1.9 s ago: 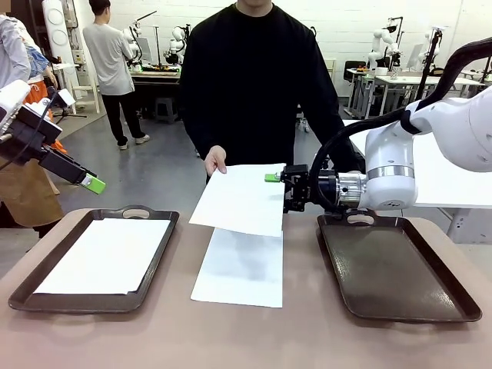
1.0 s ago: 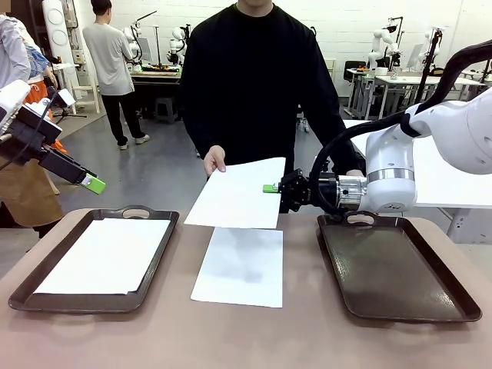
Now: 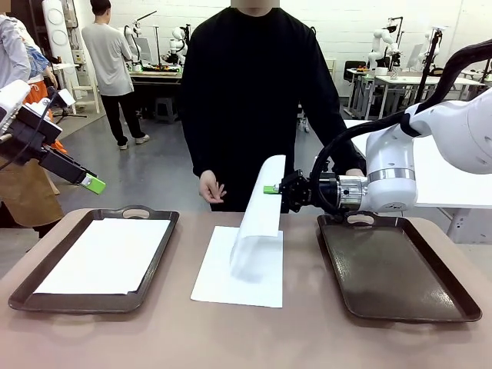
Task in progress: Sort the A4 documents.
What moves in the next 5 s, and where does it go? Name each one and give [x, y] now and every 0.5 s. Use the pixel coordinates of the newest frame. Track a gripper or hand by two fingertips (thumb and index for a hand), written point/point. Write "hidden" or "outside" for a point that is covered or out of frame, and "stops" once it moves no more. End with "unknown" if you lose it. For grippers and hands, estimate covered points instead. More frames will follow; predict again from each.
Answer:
white A4 sheet: [252, 211] [251, 211] [250, 211] [251, 211] [250, 211] [256, 215] [298, 227] [336, 241] [360, 254] [380, 263] [388, 267]
hand on the left: [218, 198]/[220, 202] [209, 202]/[210, 207] [205, 205]/[205, 210] stops
robot's right gripper: [260, 193]/[260, 193] [261, 193]/[261, 192] [261, 193]/[261, 192] [261, 193]/[261, 192] [261, 193]/[261, 192] [261, 193]/[261, 192] [304, 213]/[304, 212] [354, 221]/[354, 221] [382, 244]/[382, 244] [403, 251]/[403, 251] [407, 264]/[407, 264]

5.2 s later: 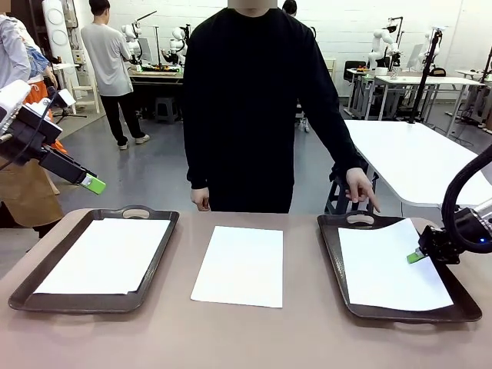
hand on the left: [206, 205]/[206, 211] [206, 205]/[206, 211] [206, 205]/[206, 211] [207, 205]/[206, 211] [207, 206]/[206, 211] [207, 205]/[206, 210] [206, 204]/[206, 209] [207, 203]/[207, 208] [209, 202]/[209, 206] [212, 214]/[209, 223] [218, 218]/[211, 229]
hand on the right: [354, 202]/[380, 211] [354, 202]/[379, 212] [355, 202]/[380, 212] [357, 201]/[382, 211] [315, 196]/[325, 203] [292, 197]/[295, 203] [291, 199]/[294, 205] [290, 200]/[293, 205] [289, 200]/[293, 205] [278, 208]/[285, 224] [269, 213]/[274, 229]
robot's right gripper: [409, 262]/[409, 262] [402, 252]/[402, 251] [402, 256]/[401, 256] [407, 259]/[397, 254] [423, 254]/[401, 245] [438, 253]/[409, 244] [437, 253]/[408, 244] [437, 253]/[408, 244] [437, 253]/[408, 244] [437, 251]/[408, 243] [422, 180]/[397, 189]

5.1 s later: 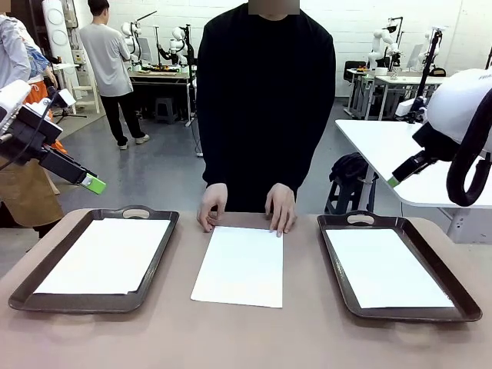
white A4 sheet: [242, 266] [242, 266] [251, 269] [239, 254] [239, 218] [234, 191] [236, 189] [240, 189] [241, 190] [240, 188] [244, 186]
hand on the left: [219, 218]/[211, 229] [230, 218]/[214, 233] [227, 228]/[214, 229] [212, 217]/[206, 218] [214, 198]/[207, 201] [213, 181]/[205, 185] [217, 179]/[208, 183] [223, 180]/[215, 184] [224, 180]/[216, 184] [207, 182]/[197, 188] [137, 198]/[117, 211]
hand on the right: [268, 214]/[272, 229] [265, 211]/[271, 228] [269, 213]/[278, 230] [272, 202]/[271, 217] [258, 188]/[268, 197] [260, 181]/[268, 184] [266, 180]/[273, 183] [273, 181]/[280, 184] [274, 181]/[282, 184] [273, 180]/[280, 183] [271, 178]/[279, 181]
robot's right gripper: [414, 173]/[391, 185] [394, 156]/[382, 171] [389, 172]/[388, 179] stops

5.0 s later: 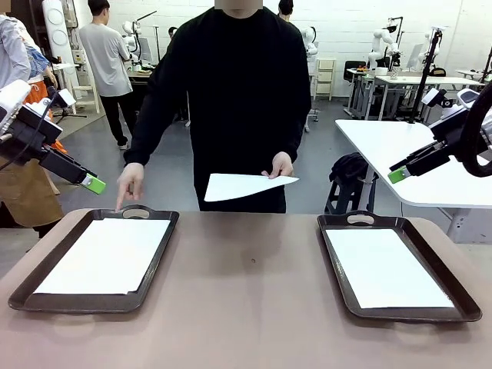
robot's left gripper: [102, 189]/[96, 181] [102, 189]/[96, 181] [102, 189]/[96, 181] [107, 189]/[100, 183] [139, 166]/[131, 178] [174, 163]/[165, 182] [196, 171]/[185, 194] [219, 174]/[209, 197] [222, 169]/[214, 195] [225, 164]/[219, 190] [226, 172]/[223, 185]

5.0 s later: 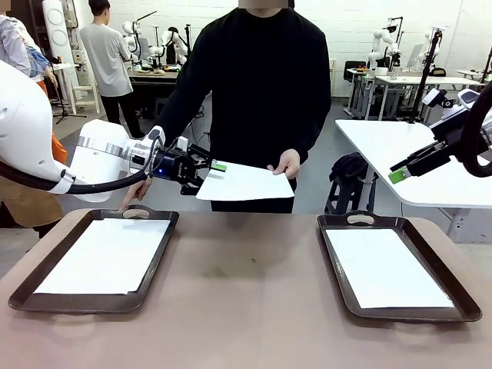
white A4 sheet: [244, 182] [244, 181] [244, 185] [240, 199] [232, 203] [229, 201] [229, 202] [208, 216] [166, 229] [145, 244] [127, 252]
hand on the right: [274, 174]/[284, 178] [274, 173]/[284, 177] [274, 173]/[285, 176] [281, 178]/[284, 183] [285, 186]/[289, 190] [294, 202]/[298, 203] [291, 208]/[294, 208] stops
robot's left gripper: [226, 172]/[223, 185] [225, 178]/[225, 179] [225, 178]/[225, 179] [225, 179]/[224, 179] [225, 179]/[224, 179] [224, 179]/[224, 179] [224, 179]/[224, 179] [206, 189]/[206, 190] [156, 201]/[156, 201] [129, 220]/[129, 220] [108, 226]/[107, 226]

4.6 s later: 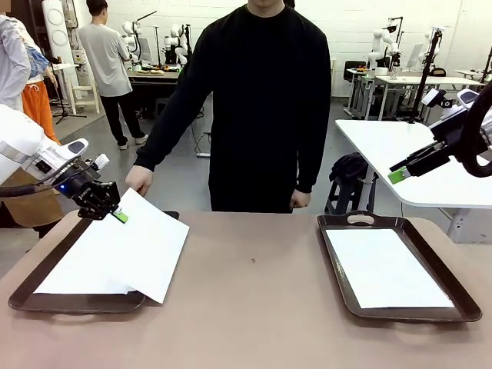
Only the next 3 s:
white A4 sheet: [142, 247] [124, 254] [116, 253] [111, 253] [110, 254] [108, 256] [107, 257]
hand on the left: [142, 195]/[122, 205] [142, 197]/[122, 205] [142, 197]/[122, 206] [143, 198]/[121, 207] [142, 197]/[121, 206] [182, 191]/[171, 197] [210, 193]/[205, 197]
robot's left gripper: [124, 222]/[124, 222] [107, 229]/[106, 229] [104, 229]/[104, 230] [101, 233]/[97, 235] [104, 229]/[83, 235] [99, 227]/[72, 233] [103, 224]/[70, 232]

